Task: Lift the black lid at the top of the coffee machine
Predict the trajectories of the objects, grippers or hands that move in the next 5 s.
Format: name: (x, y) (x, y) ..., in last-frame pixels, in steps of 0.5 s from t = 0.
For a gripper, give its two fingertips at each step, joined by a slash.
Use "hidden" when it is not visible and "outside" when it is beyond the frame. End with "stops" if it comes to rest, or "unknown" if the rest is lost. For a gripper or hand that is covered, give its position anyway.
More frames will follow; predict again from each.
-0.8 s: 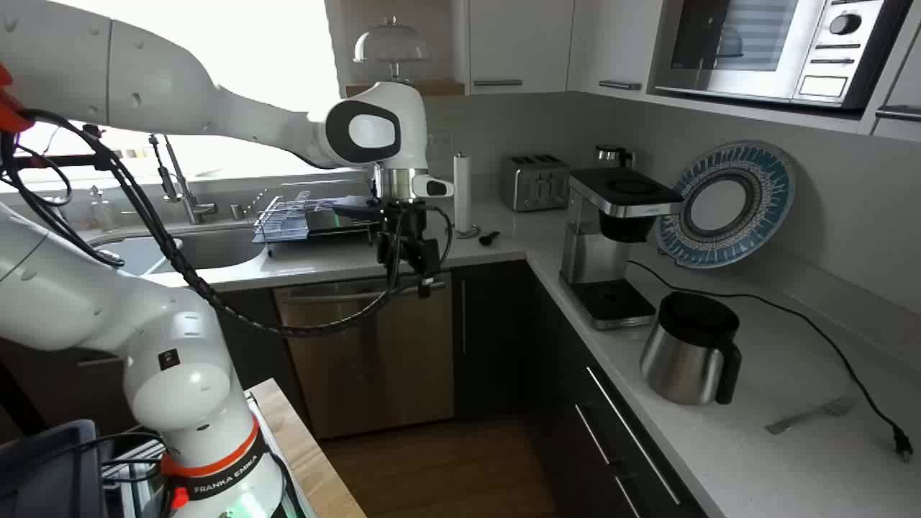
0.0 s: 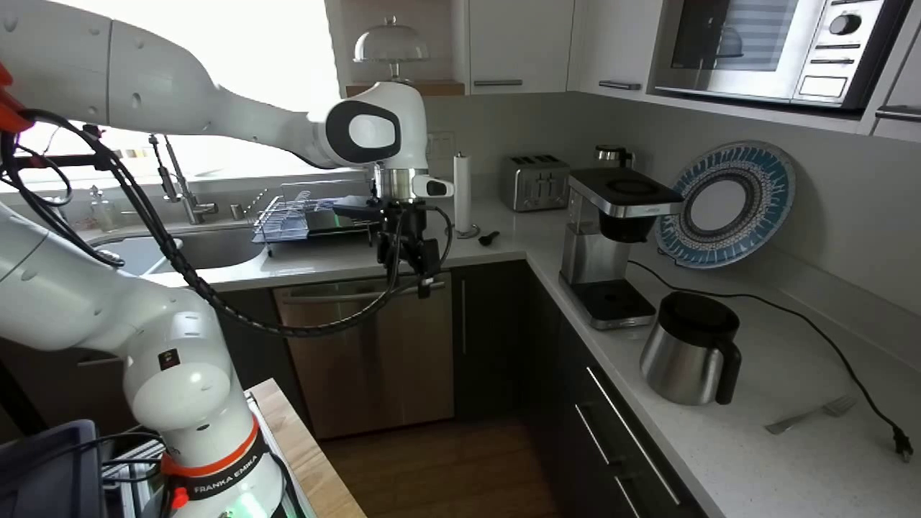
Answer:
black coffee machine lid: (625, 184) (625, 184) (625, 184) (625, 184) (625, 184) (625, 184) (625, 184) (626, 178) (628, 172) (629, 163) (625, 148)
gripper: (425, 298)/(396, 289) (473, 257)/(445, 246) (537, 227)/(514, 202) (587, 213)/(570, 181) (598, 211)/(580, 179) (631, 209)/(614, 176) (652, 207)/(635, 173) (658, 203)/(642, 168) (657, 175)/(643, 138) (643, 152)/(630, 114) (621, 131)/(608, 94)

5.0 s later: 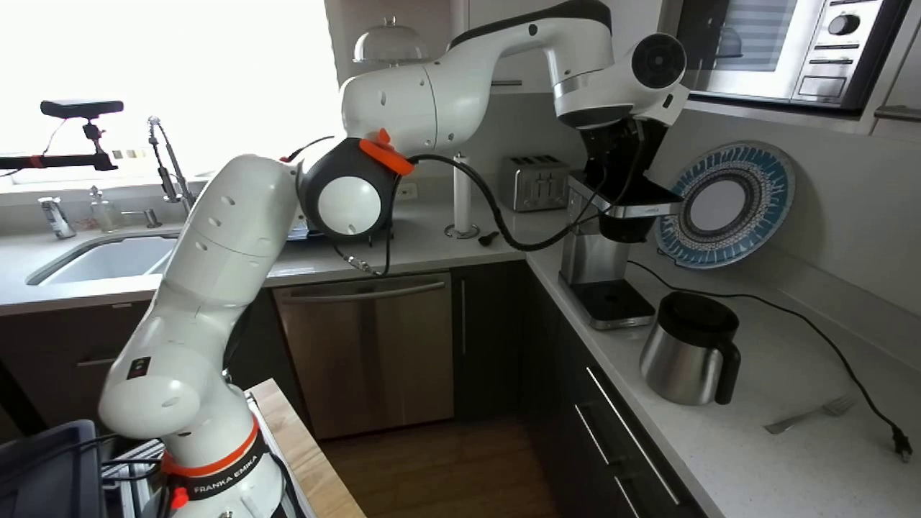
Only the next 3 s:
gripper: (621, 131)/(608, 94) (592, 121)/(580, 86) (586, 124)/(575, 89) (612, 124)/(598, 90) (626, 135)/(609, 106) (610, 181)/(591, 160) (583, 173)/(552, 165)

